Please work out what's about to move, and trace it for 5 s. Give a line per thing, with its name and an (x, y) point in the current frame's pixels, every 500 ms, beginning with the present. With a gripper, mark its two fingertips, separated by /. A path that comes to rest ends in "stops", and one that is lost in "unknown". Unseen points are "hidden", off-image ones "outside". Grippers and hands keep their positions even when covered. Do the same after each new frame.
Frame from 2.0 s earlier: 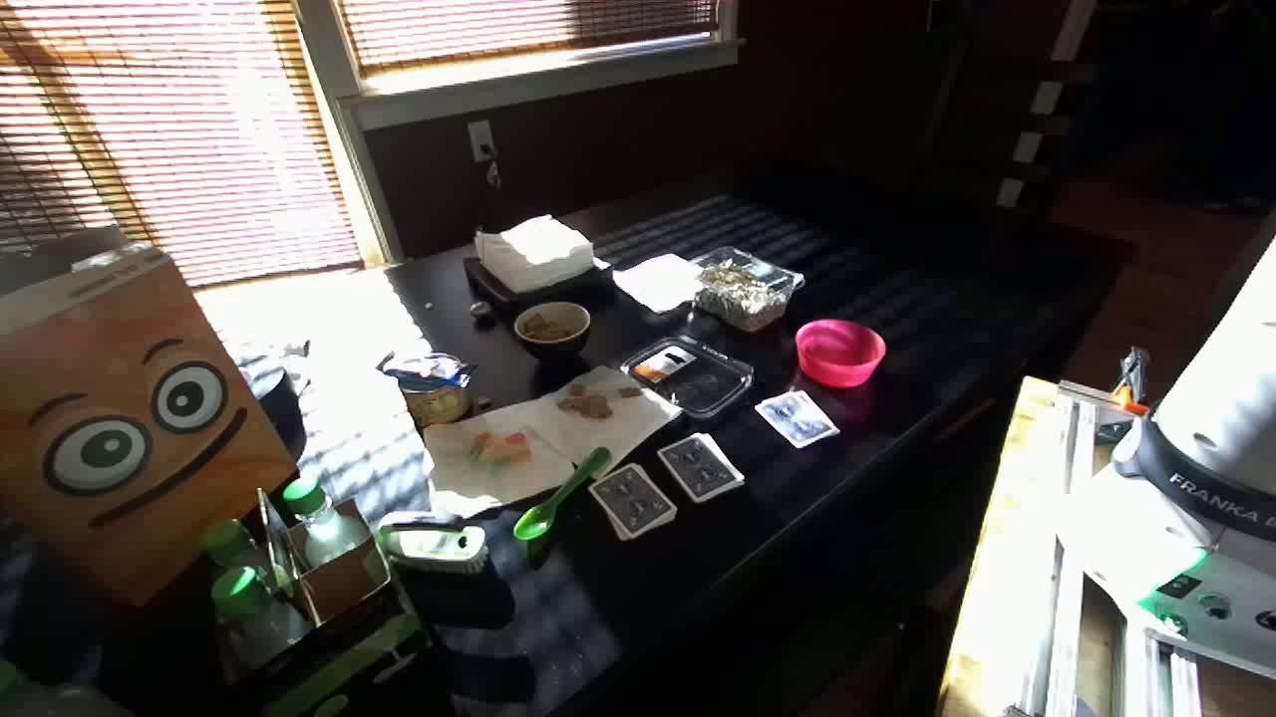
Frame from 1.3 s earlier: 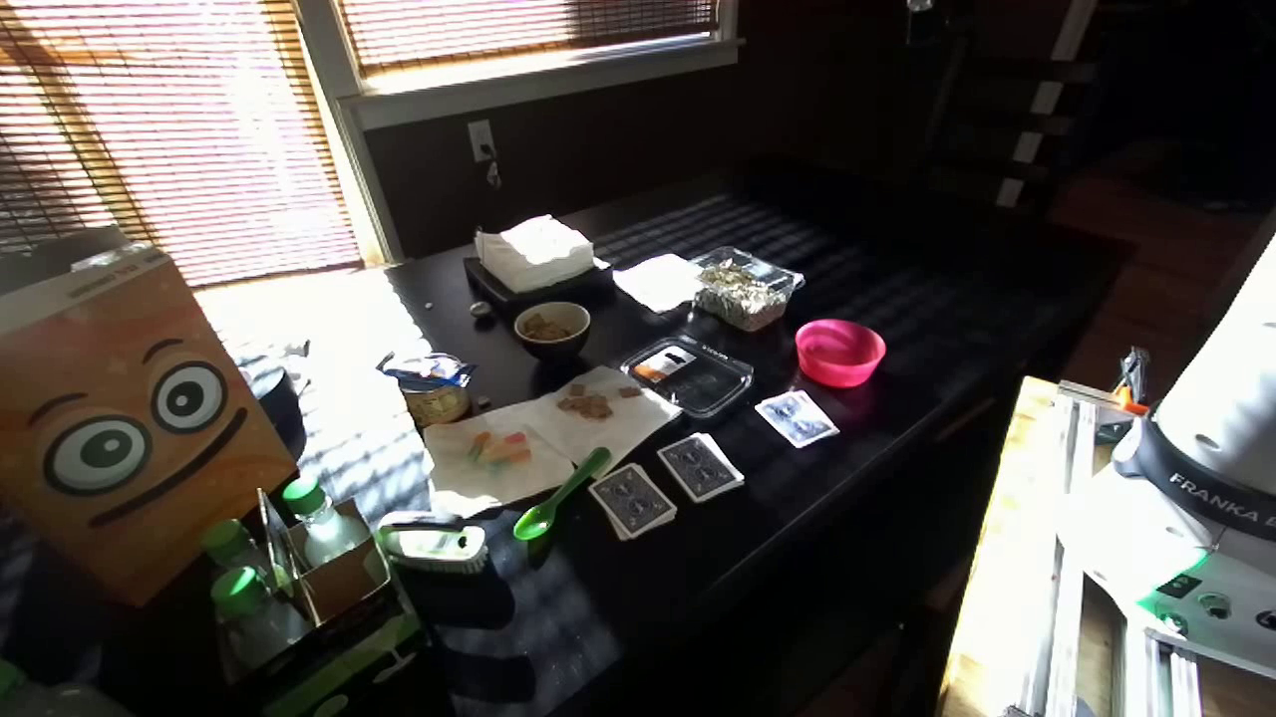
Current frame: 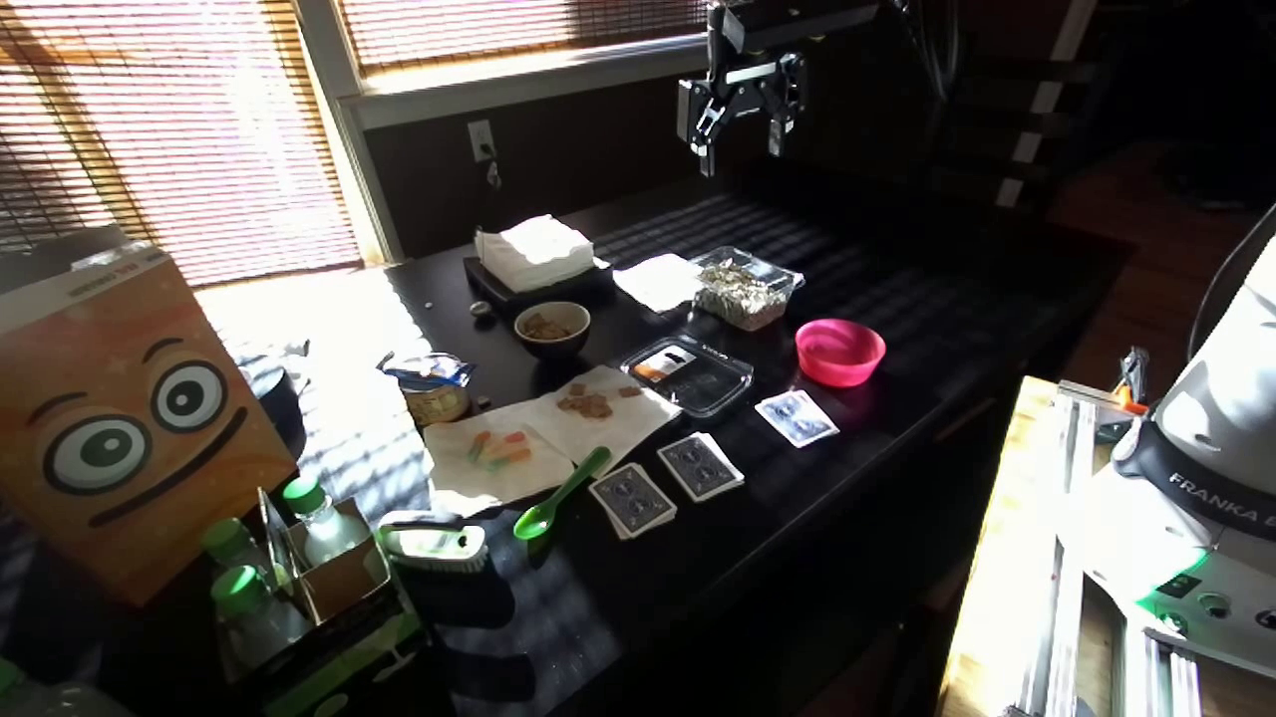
gripper: (773, 152)/(709, 171) (772, 197)/(711, 206) (766, 228)/(710, 234) (764, 252)/(710, 252) (763, 278)/(711, 274) (764, 286)/(713, 279) (751, 290)/(716, 283) (732, 284)/(725, 282) (731, 286)/(730, 286) (742, 275)/(715, 268) (761, 274)/(711, 266)

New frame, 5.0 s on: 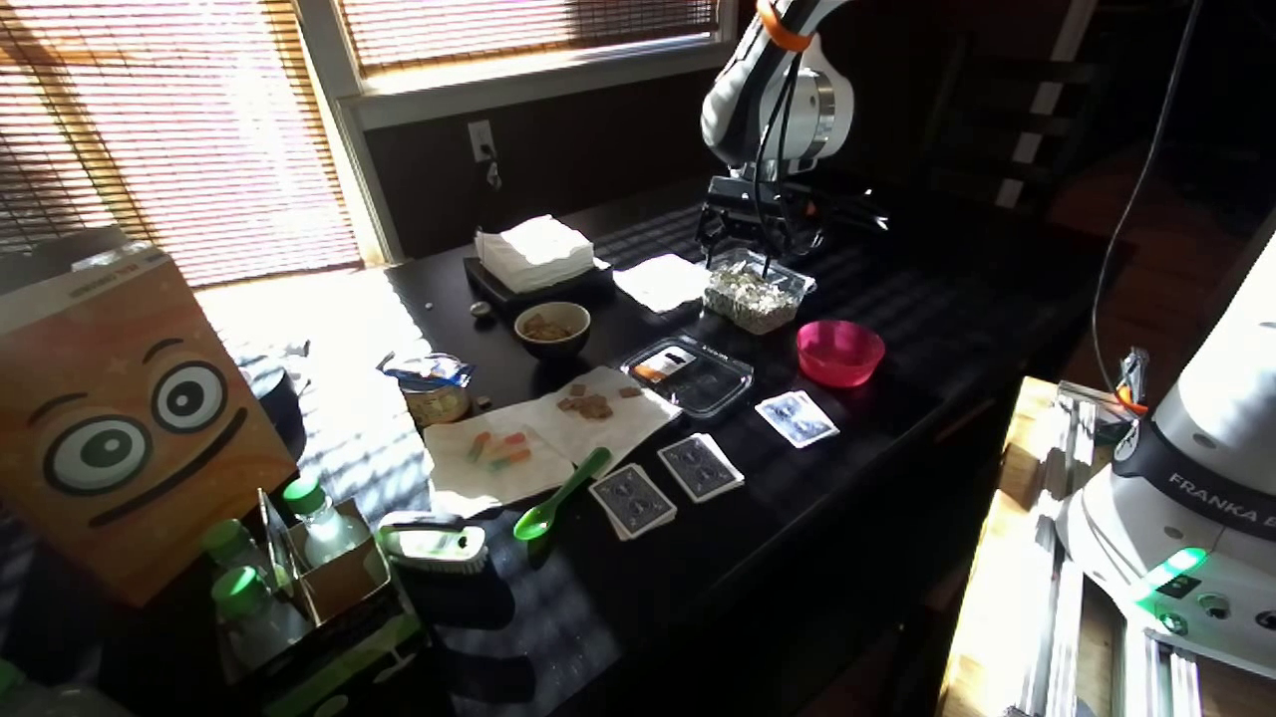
pinch of popcorn pieces: (744, 293) (744, 293) (744, 293) (740, 291) (738, 287) (736, 279) (734, 261) (726, 259) (718, 280) (712, 317) (705, 351)
gripper: (761, 274)/(711, 266) (763, 282)/(713, 277) (762, 287)/(715, 284) (749, 289)/(721, 288) (737, 287)/(730, 286) (735, 280)/(728, 280) (734, 260)/(727, 260) (727, 260)/(720, 260) (710, 275)/(703, 276) (703, 319)/(697, 321) (706, 348)/(700, 351)

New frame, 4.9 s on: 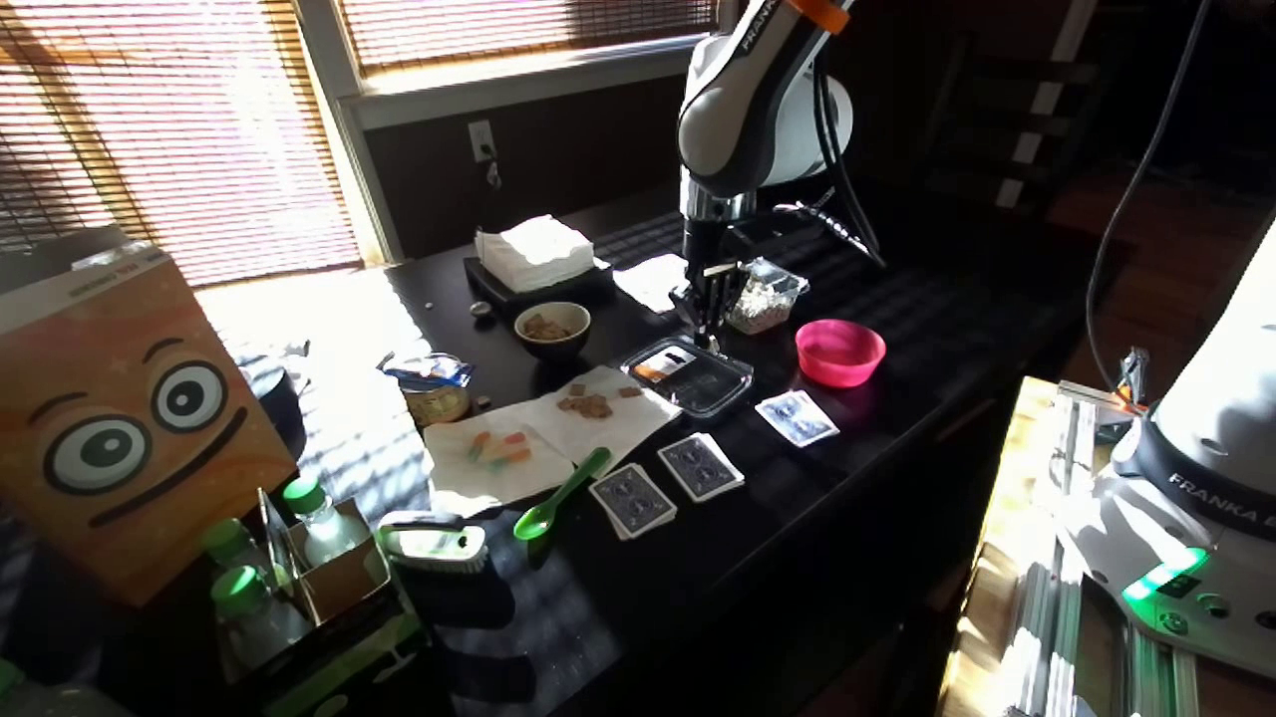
pinch of popcorn pieces: (708, 345) (699, 368) (694, 382) stops
gripper: (707, 342)/(702, 344) (698, 360)/(691, 363) (691, 361)/(682, 366) (705, 344)/(675, 356) (726, 333)/(693, 347) (725, 344)/(694, 357) (718, 343)/(685, 354) (715, 348)/(680, 358) stops

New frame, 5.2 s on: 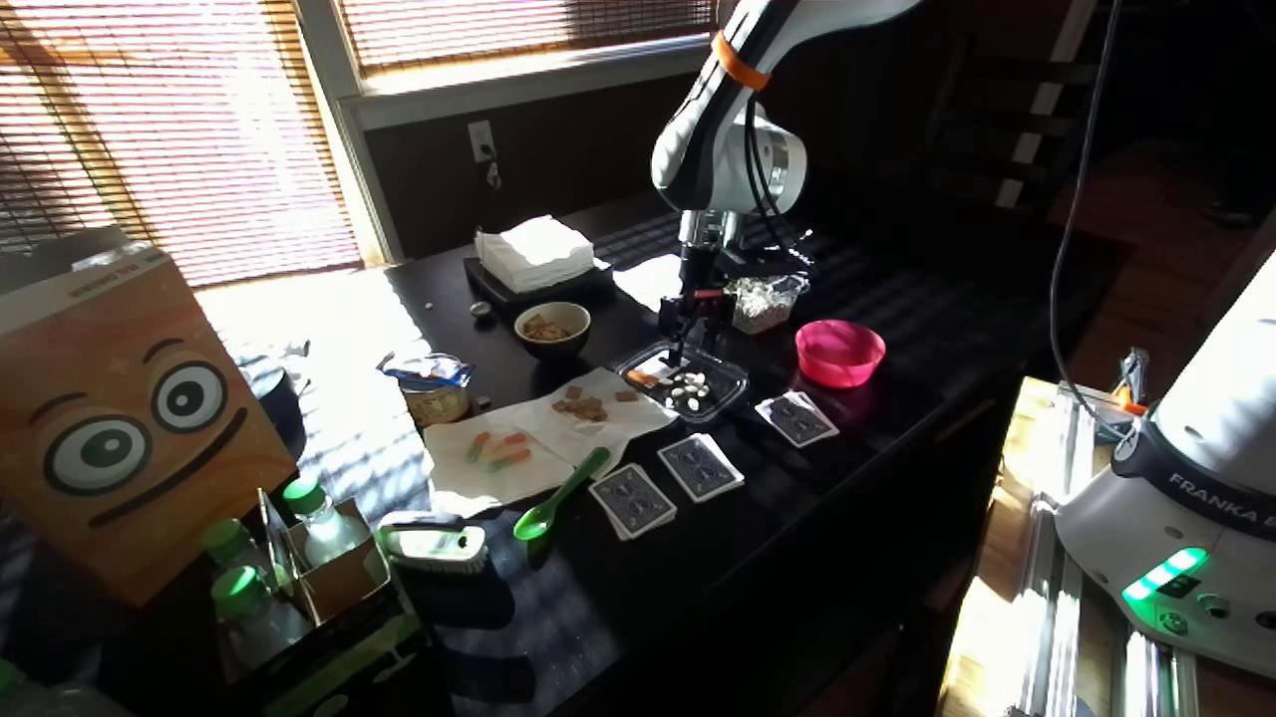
pinch of popcorn pieces: (690, 386) (690, 386) (690, 386) (690, 386) (689, 388) (686, 391) (677, 392) (665, 392) (662, 388) stops

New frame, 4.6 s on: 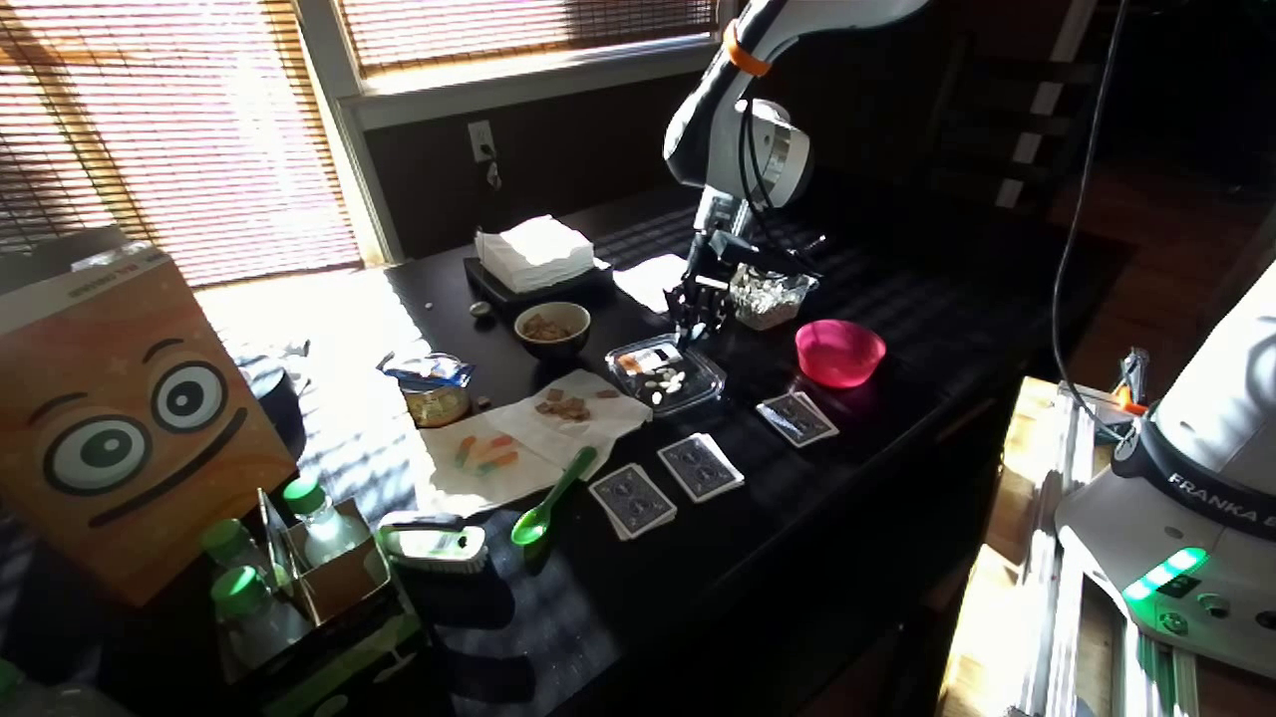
clear plastic lid: (664, 374) (658, 373) (653, 371) (651, 368) (650, 365) (650, 362) stops
pinch of popcorn pieces: (664, 382) (657, 381) (651, 381) (648, 378) (646, 375) (637, 374) (627, 374) stops
gripper: (687, 351)/(684, 351) (680, 349)/(677, 348) (675, 347)/(672, 346) (673, 345)/(670, 344) (672, 342)/(669, 341) (671, 337)/(668, 335) (672, 334)/(669, 332) (670, 330)/(667, 329) stops

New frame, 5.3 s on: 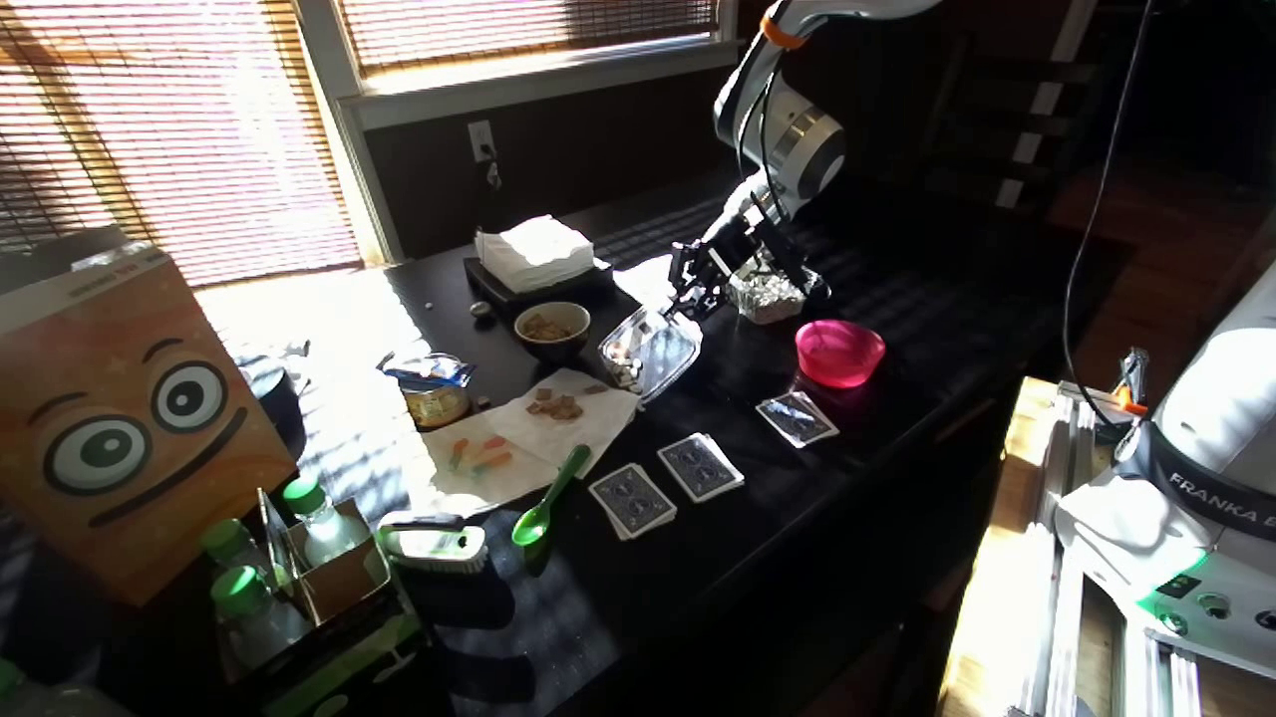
clear plastic lid: (648, 353) (648, 349) (650, 345) (652, 341) (651, 337) (651, 332) (650, 327) (651, 312) (653, 293) (658, 283) (662, 279)
pinch of popcorn pieces: (622, 368) (620, 364) (622, 358) (624, 353) (623, 348) (623, 343) (622, 337) (625, 323) (627, 308) (630, 299) (634, 297)
gripper: (667, 320)/(665, 318) (667, 319)/(665, 316) (670, 316)/(668, 313) (671, 311)/(669, 308) (670, 306)/(668, 304) (670, 302)/(668, 299) (669, 297)/(667, 294) (672, 285)/(670, 282) (672, 268)/(671, 265) (675, 257)/(674, 254) (680, 250)/(678, 247)

